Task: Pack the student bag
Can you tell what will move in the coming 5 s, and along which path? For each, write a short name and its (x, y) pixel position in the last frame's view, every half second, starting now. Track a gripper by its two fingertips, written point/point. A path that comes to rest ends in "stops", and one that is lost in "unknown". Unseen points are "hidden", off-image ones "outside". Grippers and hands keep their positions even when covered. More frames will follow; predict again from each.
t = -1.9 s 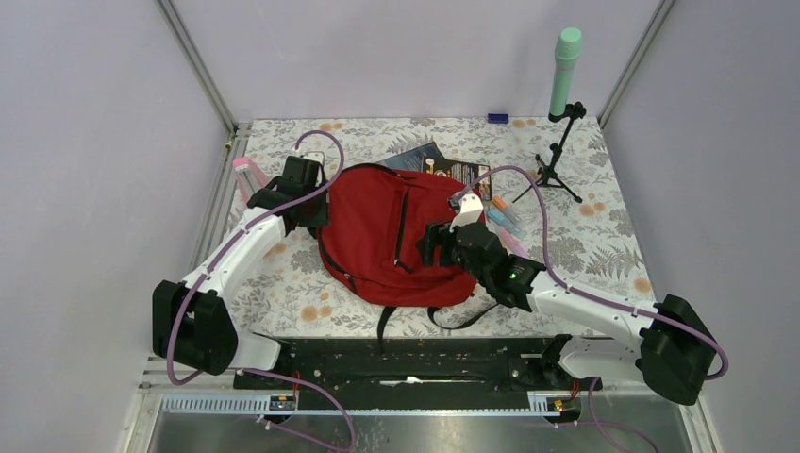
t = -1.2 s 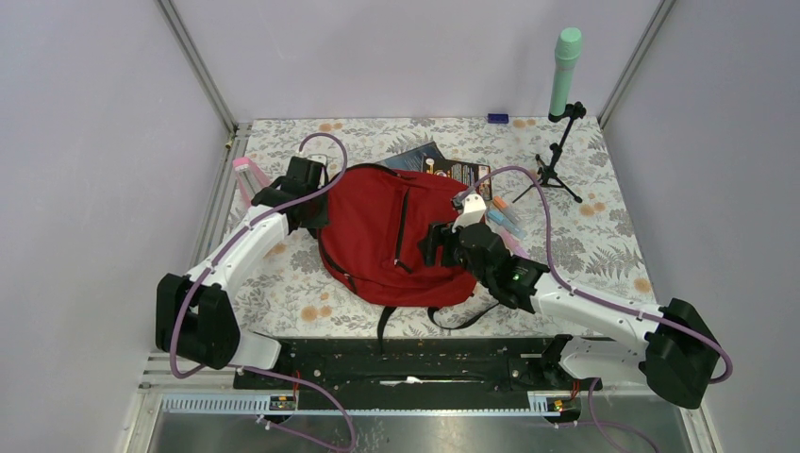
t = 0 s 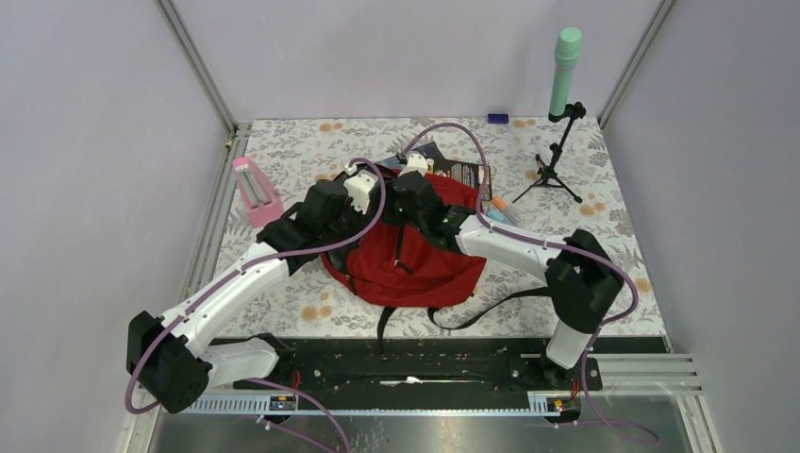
red backpack: (402, 238) (401, 237) (401, 239) (391, 240) (371, 236) (352, 231) (325, 242) (315, 259) stops
robot's left gripper: (367, 230)/(367, 230) (349, 221)/(378, 236) (304, 197)/(339, 199) (305, 208)/(305, 208) (264, 227)/(264, 227) (221, 207)/(221, 207) (209, 226)/(210, 225) (231, 235)/(231, 235) (224, 234)/(224, 234) (225, 232)/(225, 232) (232, 230)/(232, 230)
robot's right gripper: (361, 208)/(384, 208) (375, 214)/(375, 214) (391, 217)/(391, 217) (421, 213)/(421, 213) (473, 225)/(473, 225) (470, 217)/(470, 217) (410, 215)/(410, 214) (364, 222)/(375, 219) (385, 210)/(413, 202) (435, 207)/(463, 220) (444, 200)/(455, 226)

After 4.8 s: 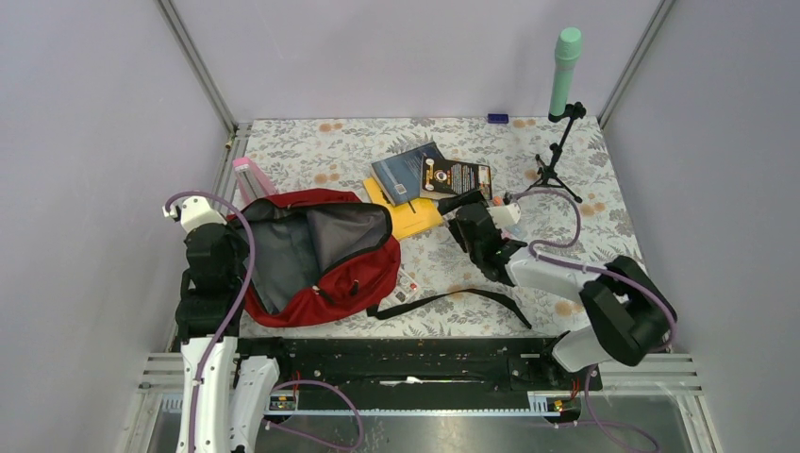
black paperback book: (455, 178) (454, 177) (454, 176) (454, 176) (454, 176) (455, 176) (457, 174) (462, 163) (453, 171) (385, 203) hidden
robot's left gripper: (229, 230)/(230, 230) (233, 229)/(233, 229) (235, 228)/(235, 228) (236, 228)/(236, 228) (236, 228)/(236, 228) (235, 228)/(235, 228) (233, 228)/(233, 228) (235, 225)/(235, 225) (247, 201)/(247, 201) (255, 199)/(255, 199) (259, 199)/(259, 199)
robot's right gripper: (442, 200)/(458, 224) (443, 193)/(446, 221) (449, 176)/(446, 203) (464, 184)/(459, 210) (454, 175)/(452, 202) (452, 187)/(452, 196) (458, 189)/(458, 189) (468, 180)/(468, 180) (478, 181)/(478, 181) (407, 207)/(407, 207) (349, 233)/(349, 233)

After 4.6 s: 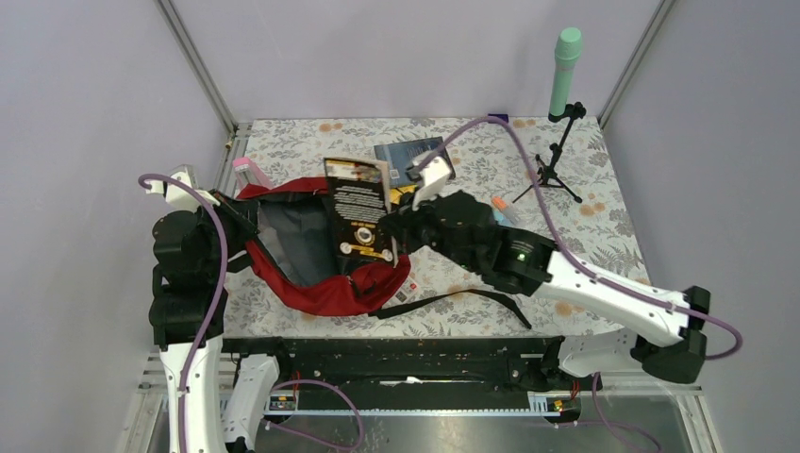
black paperback book: (360, 214) hidden hidden hidden hidden (319, 239) (326, 232) (325, 224) (312, 226) (304, 238) (307, 243)
robot's left gripper: (256, 199)/(256, 199) (260, 199)/(260, 199) (260, 199)/(260, 199) (260, 202)/(260, 202) (261, 204)/(261, 204) (260, 207)/(260, 207) (256, 207)/(256, 207) (249, 209)/(249, 209) (259, 209)/(259, 209) (261, 215)/(261, 215) (253, 222)/(253, 222)
robot's right gripper: (384, 217)/(384, 217) (345, 233)/(345, 232) (343, 234)/(343, 233) (348, 248)/(348, 248) (328, 244)/(331, 241) (325, 272)/(344, 255) (347, 256)/(351, 252) (371, 242)/(375, 239) (341, 246)/(346, 243) (337, 270)/(357, 253) (337, 251)/(368, 232)

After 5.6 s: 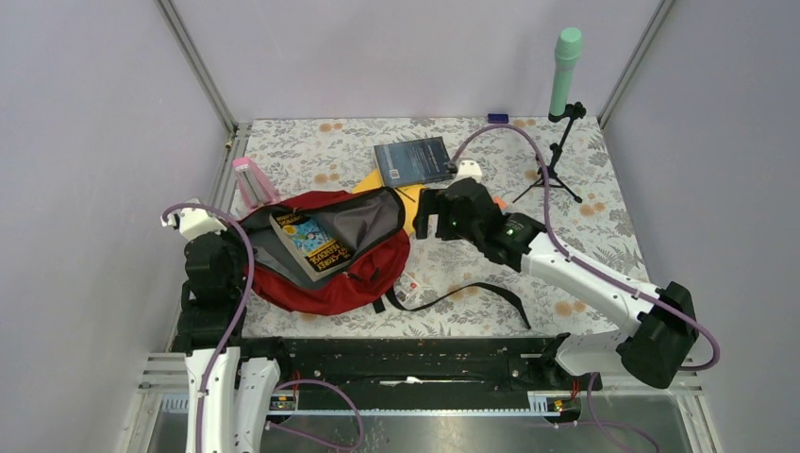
blue paperback book: (414, 161) (414, 161) (414, 161) (413, 160) (411, 159) (410, 158) (422, 174) (429, 188) stops
robot's right gripper: (415, 222)/(449, 220) (421, 197)/(444, 210) (425, 174)/(435, 192) (428, 166)/(435, 186) (426, 163)/(433, 182) (430, 170)/(431, 173) (444, 185)/(444, 185) (454, 207)/(454, 207) (437, 208)/(442, 220) (432, 208)/(434, 222) (435, 211)/(436, 217)

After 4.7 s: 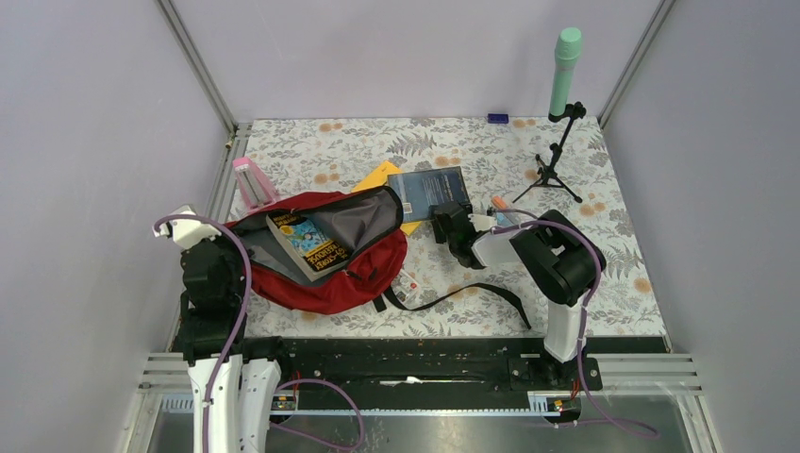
red backpack: (324, 250) (324, 250) (324, 250) (324, 250) (329, 248) (336, 245) (339, 246) stops
black paperback book: (309, 245) (309, 245) (309, 245) (309, 245) (312, 241) (318, 237) (318, 238) hidden (330, 234) stops
blue paperback book: (429, 194) (435, 191) (442, 187) (447, 182) (443, 165) (409, 166) (336, 218) (326, 235) (325, 238) (329, 238) (336, 237)
robot's left gripper: (230, 229)/(230, 229) (229, 229)/(229, 229) (229, 229)/(229, 229) (238, 224)/(238, 224) (256, 213)/(256, 213) (272, 203)/(272, 203) (279, 202)/(279, 202) stops
robot's right gripper: (433, 207)/(435, 220) (437, 213)/(437, 213) (456, 207)/(456, 207) (462, 194)/(462, 194) (465, 172)/(465, 172) (438, 172)/(438, 172) (363, 218)/(363, 218) (348, 240)/(348, 240) (328, 250)/(332, 243) (316, 244)/(323, 231) (348, 220)/(350, 217)

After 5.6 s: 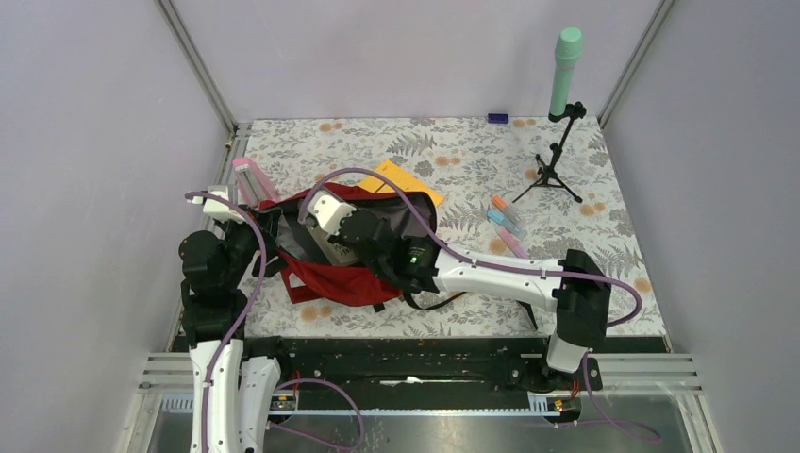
blue paperback book: (350, 225) (352, 215) (352, 215) (350, 222) (347, 229) (329, 226) (330, 221) (336, 218) (331, 227) (325, 234) (326, 233)
robot's right gripper: (352, 211)/(354, 208) (362, 208)/(365, 205) (356, 208)/(359, 204) (353, 206)/(356, 202) (342, 232)/(345, 228) (319, 226)/(322, 222) (313, 227)/(316, 223) (328, 223)/(331, 220) (314, 237)/(320, 231) (332, 215)/(361, 194) (402, 178)/(434, 167)

